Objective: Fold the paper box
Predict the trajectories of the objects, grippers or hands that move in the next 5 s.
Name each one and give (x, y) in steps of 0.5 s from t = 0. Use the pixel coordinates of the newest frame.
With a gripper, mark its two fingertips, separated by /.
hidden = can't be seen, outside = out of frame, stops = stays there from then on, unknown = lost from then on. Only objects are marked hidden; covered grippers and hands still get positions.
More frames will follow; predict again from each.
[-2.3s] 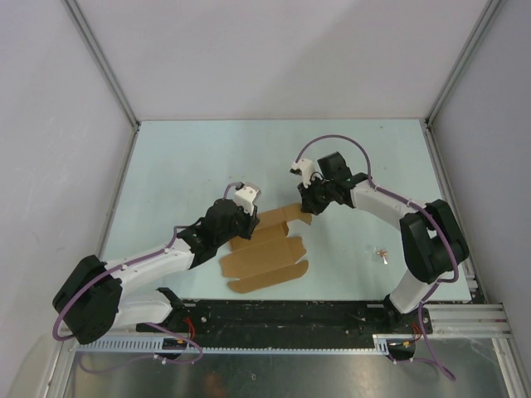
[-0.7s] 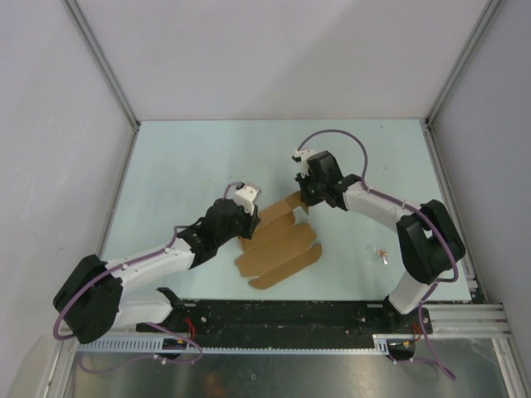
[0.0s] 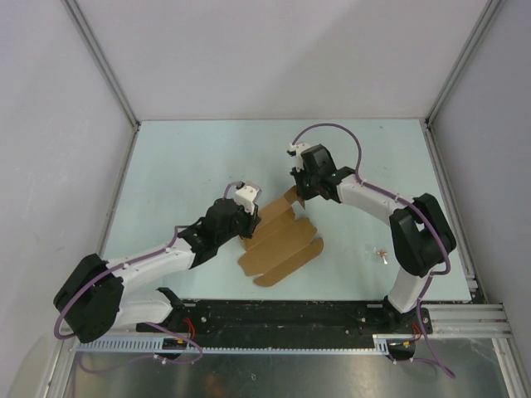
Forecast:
brown cardboard box: (280, 240) (278, 240) (276, 241) (276, 240) (276, 240) (276, 241) (271, 245) (267, 248) (266, 247) (272, 241) (278, 234)
robot's left gripper: (257, 217)/(260, 218) (257, 218)/(260, 219) (258, 218)/(260, 219) (258, 218)/(261, 220) (258, 218)/(261, 220) (258, 218)/(261, 220) (258, 218)/(261, 220) (258, 218)/(261, 220) (258, 218)/(261, 220) (255, 217)/(258, 219) (232, 212)/(240, 214)
robot's right gripper: (298, 194)/(298, 194) (294, 202)/(294, 202) (294, 198)/(294, 198) (289, 193)/(289, 193) (289, 196)/(289, 196) (290, 201)/(290, 201) (291, 205)/(291, 205) (292, 214)/(292, 214) (293, 215)/(293, 215) (297, 212)/(297, 212) (310, 198)/(310, 198)

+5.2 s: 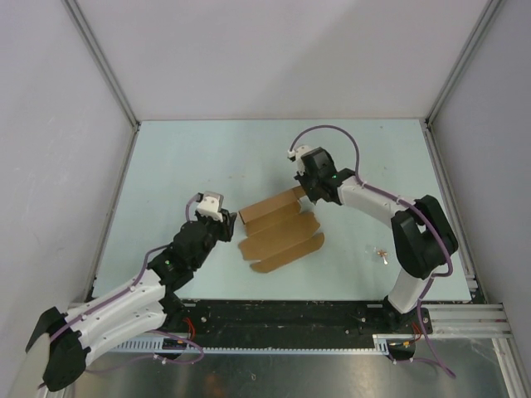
brown cardboard box: (280, 231) (274, 239) (275, 248) (273, 249) (270, 247) (270, 246) (267, 247) (263, 247) (259, 248) (257, 247) (253, 246)
robot's left gripper: (227, 211)/(235, 213) (226, 211)/(234, 213) (235, 212)/(242, 215) (247, 221)/(250, 223) (250, 225)/(252, 226) (251, 229)/(252, 230) (251, 232)/(251, 233) (249, 230)/(250, 231) (249, 232)/(249, 233) (243, 225)/(244, 226) (236, 226)/(238, 227)
robot's right gripper: (311, 192)/(311, 192) (299, 196)/(299, 196) (299, 202)/(299, 202) (294, 203)/(294, 203) (289, 199)/(289, 199) (287, 202)/(287, 202) (287, 203)/(287, 203) (278, 194)/(278, 194) (268, 205)/(268, 205) (270, 201)/(270, 201) (276, 201)/(276, 201)

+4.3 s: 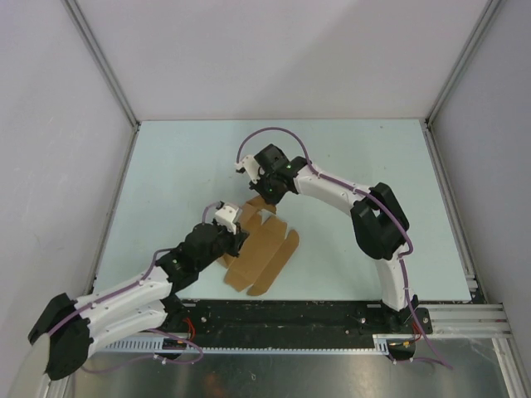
robot's left gripper: (247, 232)/(248, 232) (237, 221)/(239, 222) (231, 217)/(233, 218) (231, 215)/(233, 215) (254, 231)/(256, 232) (273, 249)/(273, 249) (294, 248)/(294, 248) (292, 244)/(292, 244) stops
robot's right gripper: (268, 202)/(268, 202) (275, 201)/(275, 201) (279, 201)/(279, 201) (294, 200)/(294, 200) (291, 202)/(291, 202) (292, 203)/(292, 203) (292, 204)/(292, 204) (292, 205)/(292, 205) (292, 207)/(292, 207) (283, 218)/(283, 218) (283, 220)/(283, 220)

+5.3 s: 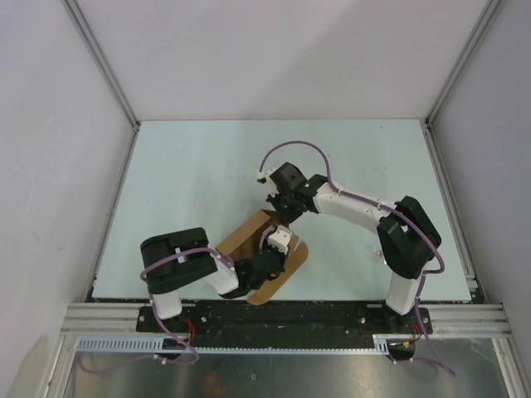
robot's left gripper: (289, 244)/(289, 244) (289, 235)/(289, 235) (258, 228)/(258, 228) (240, 233)/(240, 233) stops
robot's right gripper: (283, 221)/(283, 221) (283, 221)/(283, 221) (283, 221)/(283, 221) (283, 221)/(283, 221) (282, 223)/(282, 223) (277, 229)/(277, 229) (268, 234)/(275, 230) (269, 211)/(293, 200) (308, 201)/(333, 197) (318, 190)/(337, 187) (296, 215)/(303, 210)

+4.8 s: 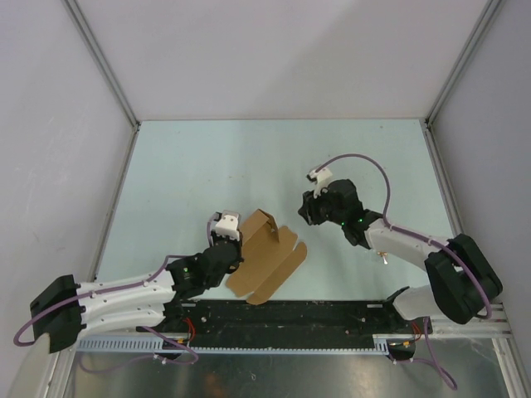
robot's right gripper: (300, 210)/(307, 207) (288, 225)/(298, 216) (279, 229)/(288, 217) (270, 232)/(277, 220) (266, 232)/(273, 220) (262, 231)/(270, 218) (260, 228)/(266, 218) (257, 222)/(261, 216) (255, 219)/(257, 216) (252, 223)/(255, 217) (250, 224)/(256, 214)

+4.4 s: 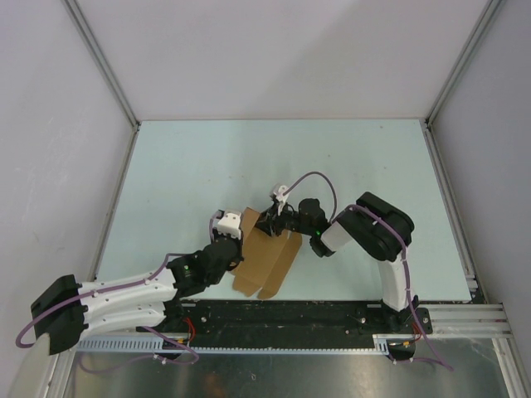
brown cardboard box: (265, 253) (264, 253) (264, 254) (264, 254) (263, 252) (264, 249) (279, 237) (295, 233) (312, 245) (307, 252) (302, 257)
robot's left gripper: (241, 233)/(241, 233) (241, 233)/(241, 233) (240, 232)/(240, 232) (241, 232)/(241, 232) (240, 230)/(240, 230) (232, 210)/(232, 210) (220, 208)/(220, 208) (208, 205)/(208, 205) (200, 201)/(200, 201) stops
robot's right gripper: (252, 223)/(255, 217) (250, 224)/(256, 214) (249, 222)/(253, 214) (250, 220)/(251, 219) (250, 220)/(250, 219) (255, 216)/(255, 215) (268, 192)/(268, 191) (285, 202)/(285, 202) (288, 219)/(288, 219) (281, 237)/(280, 236) (278, 243)/(263, 220)

